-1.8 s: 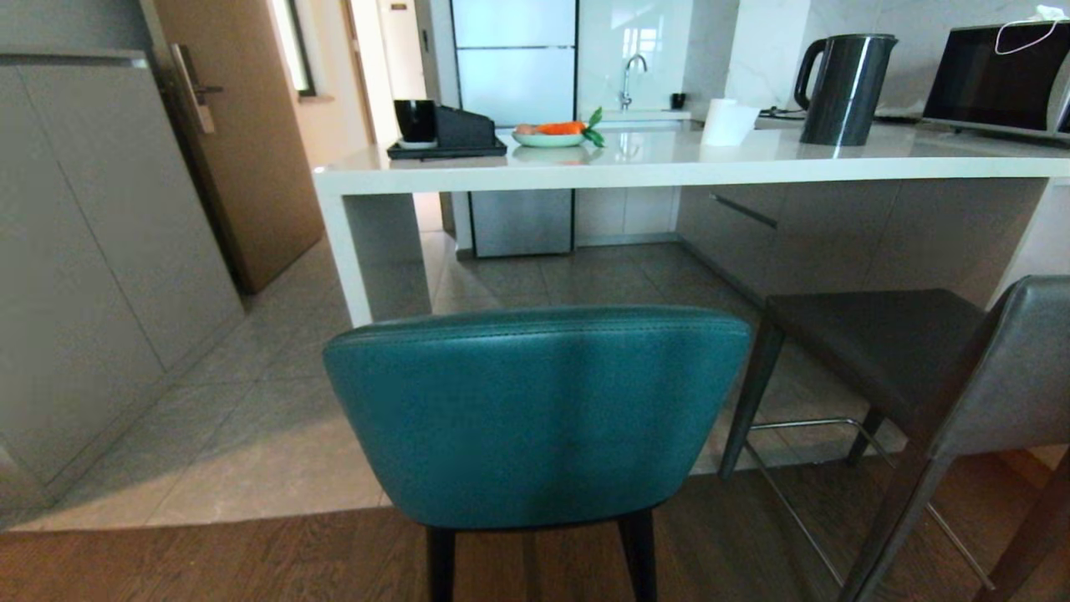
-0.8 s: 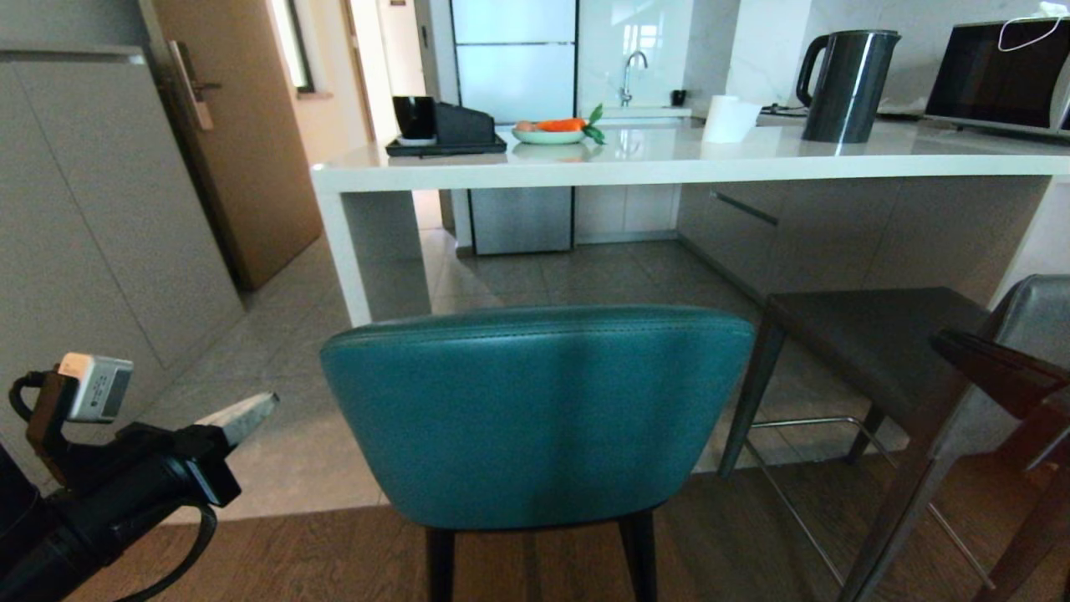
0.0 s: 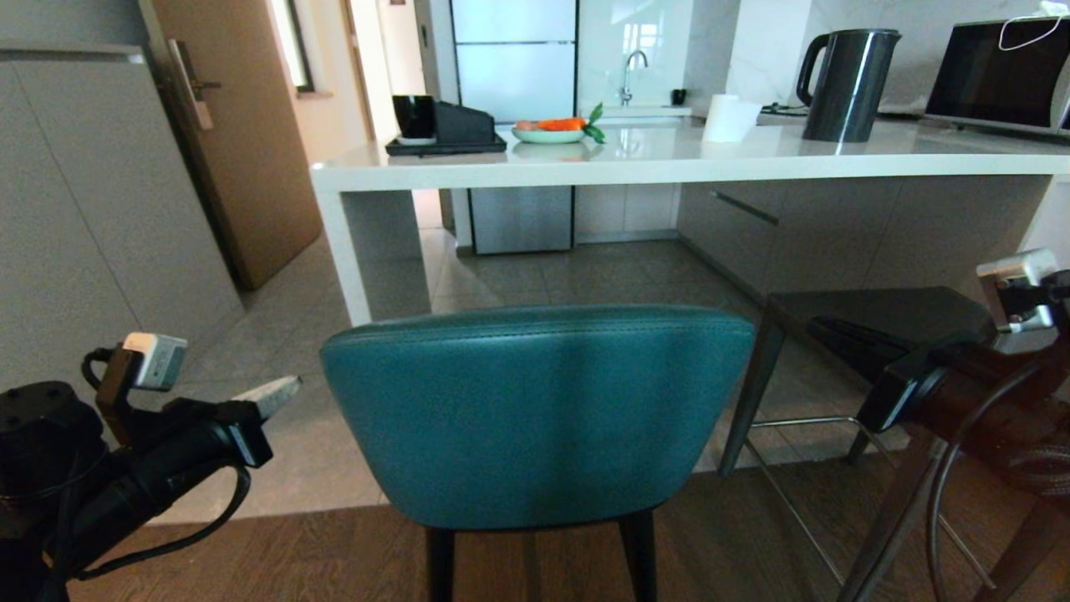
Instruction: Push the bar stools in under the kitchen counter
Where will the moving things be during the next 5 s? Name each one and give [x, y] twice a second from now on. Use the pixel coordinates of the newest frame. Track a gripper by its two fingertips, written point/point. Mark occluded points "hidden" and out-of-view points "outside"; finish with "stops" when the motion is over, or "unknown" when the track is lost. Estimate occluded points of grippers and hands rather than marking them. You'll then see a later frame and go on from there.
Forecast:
robot's left gripper: [307, 363]/[309, 363] [322, 370]/[324, 371] [321, 367]/[323, 367] [332, 360]/[334, 360] [349, 365]/[351, 365] [360, 368]/[362, 368] [364, 353]/[366, 353] [370, 356]/[372, 356] [363, 368]/[365, 369] [379, 357]/[381, 358] [385, 355]/[387, 355]
robot's right gripper: [822, 299]/[824, 298] [799, 302]/[801, 301] [788, 317]/[790, 316] [774, 315]/[777, 314] [748, 315]/[751, 314] [739, 309]/[741, 308] [731, 309]/[733, 308] [724, 308]/[726, 307] [725, 309]/[727, 308] [709, 318]/[711, 317] [694, 311]/[696, 310]

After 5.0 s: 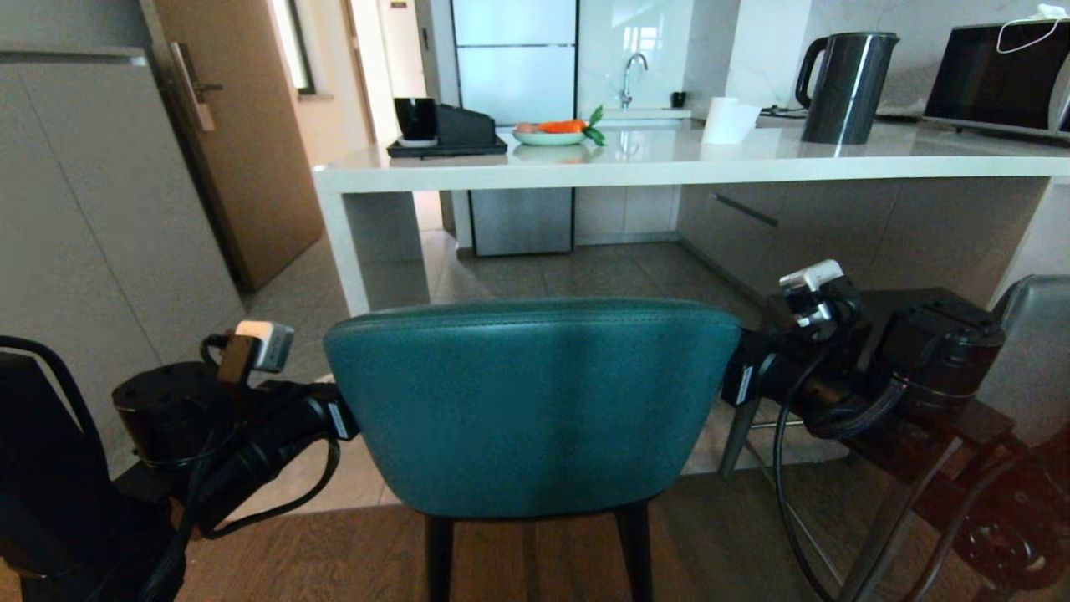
teal bar stool: [533, 440] [537, 432] [542, 424] [544, 417] [538, 411] [531, 406] [541, 397] [530, 391] [526, 387] [525, 390] [525, 395]
dark grey bar stool: [920, 410] [920, 410] [920, 410] [920, 410] [920, 410] [920, 410] [920, 410] [920, 407] [917, 404] [925, 412] [950, 437]
robot's left gripper: [385, 355]/[387, 355] [377, 361]/[379, 361] [383, 359]/[385, 359] [417, 342]/[419, 343] [387, 330]/[389, 331] [395, 324]/[397, 324] [418, 322]/[420, 322] [398, 331]/[400, 331] [397, 340]/[399, 340] [395, 325]/[397, 326] [397, 323]/[399, 324]
robot's right gripper: [694, 311]/[696, 310] [675, 298]/[676, 297] [677, 298]/[679, 297] [696, 297]/[698, 296] [670, 284]/[672, 283] [670, 288]/[672, 287] [687, 280]/[688, 279] [664, 277]/[666, 276] stops

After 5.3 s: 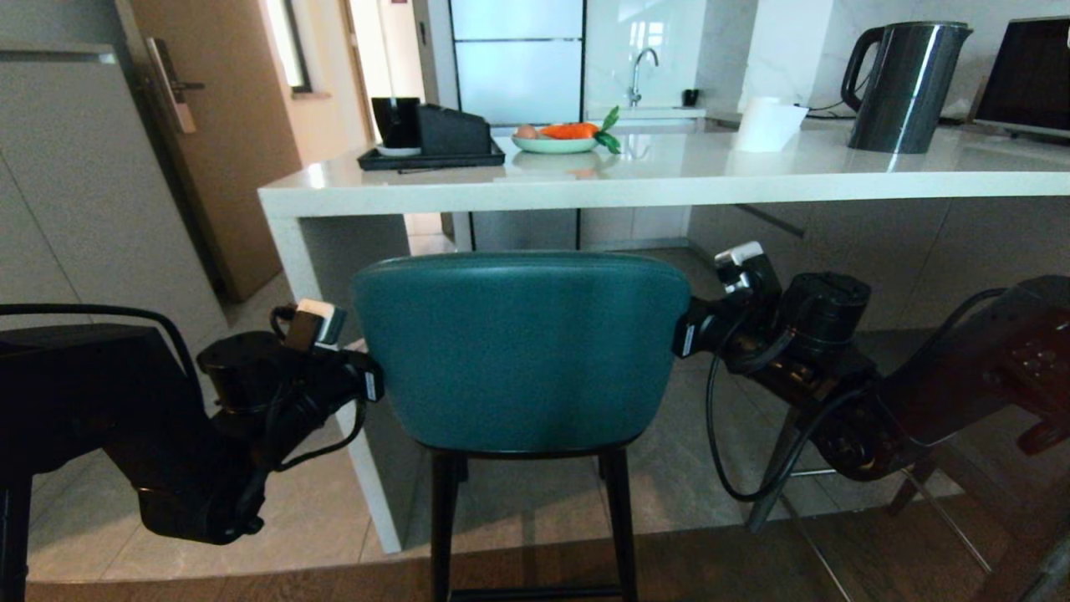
dark grey bar stool: [965, 453] [987, 484] [1010, 514] stops
robot's left gripper: [397, 322]/[399, 323] [397, 320]/[399, 321] [400, 322]/[402, 322] [390, 357]/[391, 357] [320, 335]/[322, 335] [257, 326]/[259, 326] [168, 336]/[170, 337] outside outside outside outside
robot's right gripper: [662, 275]/[664, 274] [658, 267]/[660, 266] [659, 268]/[661, 267] [669, 265]/[671, 264] [737, 260]/[739, 259] [874, 252]/[877, 252] outside outside outside outside outside

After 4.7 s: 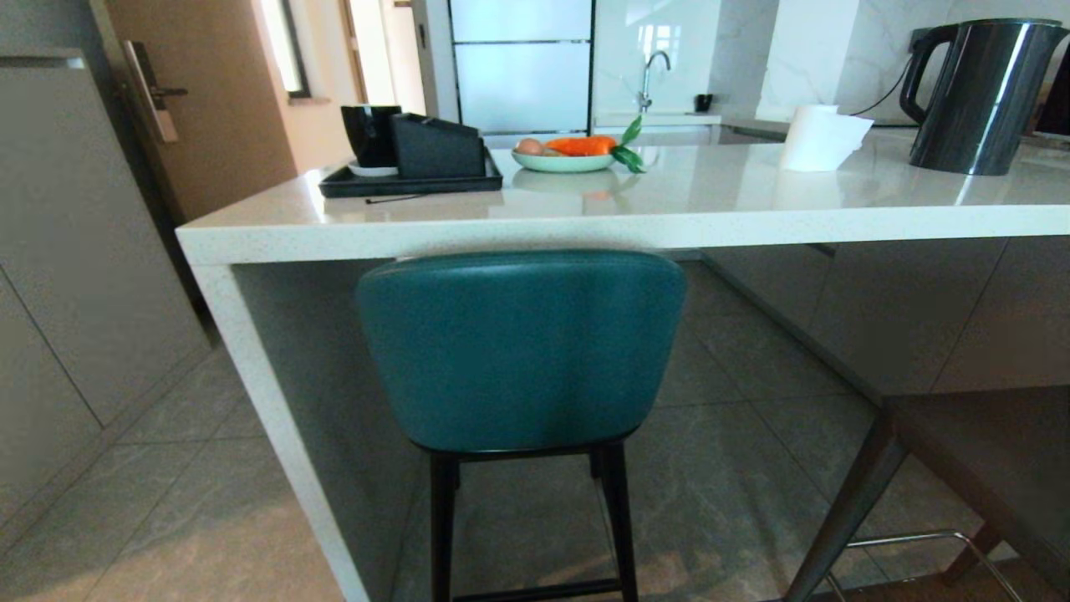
teal bar stool: [523, 395] [523, 395] [523, 395] [523, 395] [523, 395] [524, 388] [524, 378] [525, 360] [524, 330] [524, 311] [525, 308]
dark grey bar stool: [1013, 518] [1013, 518] [1013, 518] [1013, 518] [1013, 518] [1008, 511] [999, 498] [983, 477] [954, 443] [935, 422] [930, 418]

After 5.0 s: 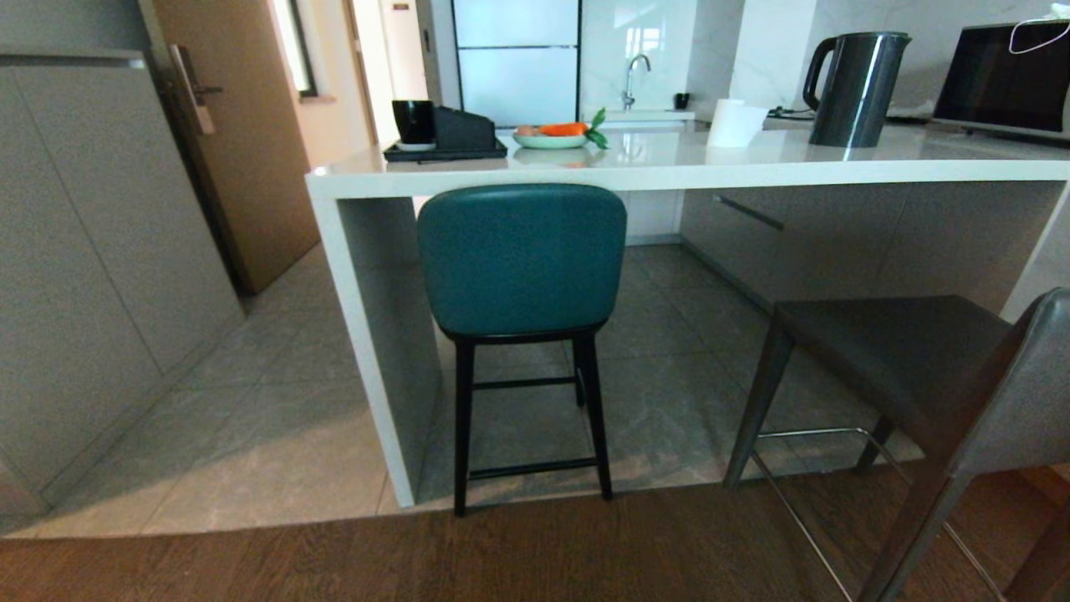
teal bar stool: [525, 308] [484, 308] [443, 308] [400, 308] [354, 308] [310, 306] [269, 306] [230, 307] [206, 307] stops
dark grey bar stool: [930, 418] [914, 419] [898, 421] [869, 423] [820, 423] [758, 424] [687, 427] [603, 428] [551, 429] [545, 429] [542, 428]

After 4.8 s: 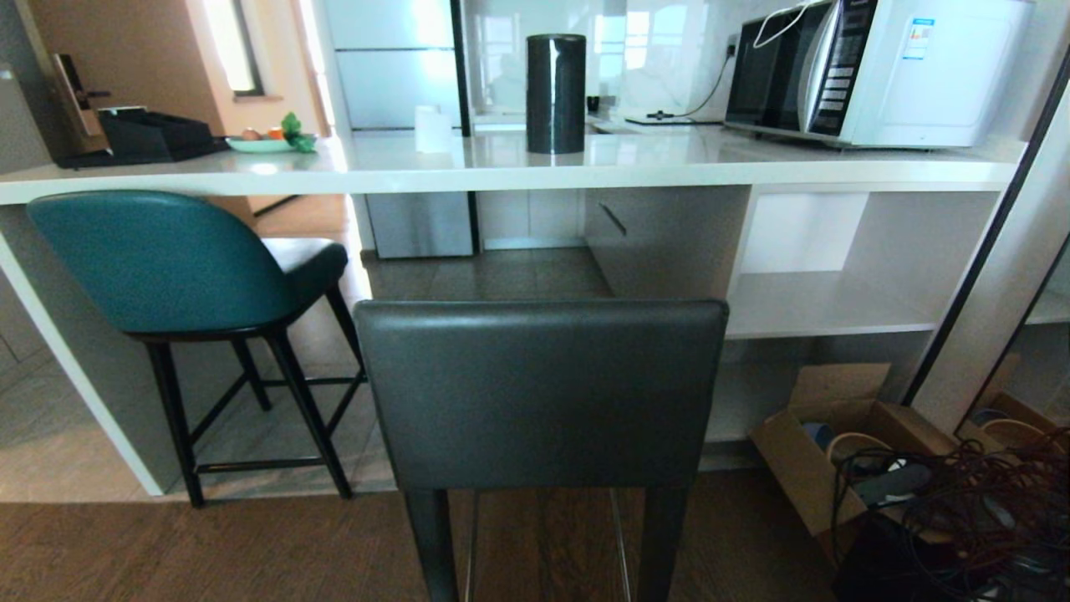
robot's left gripper: outside outside [195, 340]/[198, 340] [317, 339]/[320, 339] [350, 365]/[352, 365] [360, 373]/[362, 373] [381, 374]/[383, 374] [388, 358]/[390, 358] [390, 356]/[393, 356] [405, 349]/[407, 349] [410, 345]/[412, 345]
robot's right gripper: outside outside [1005, 339]/[1008, 339] [808, 304]/[810, 303] [763, 318]/[765, 318] [745, 323]/[748, 323] [717, 333]/[719, 332] [708, 333]/[710, 332] [704, 330]/[706, 330] stops

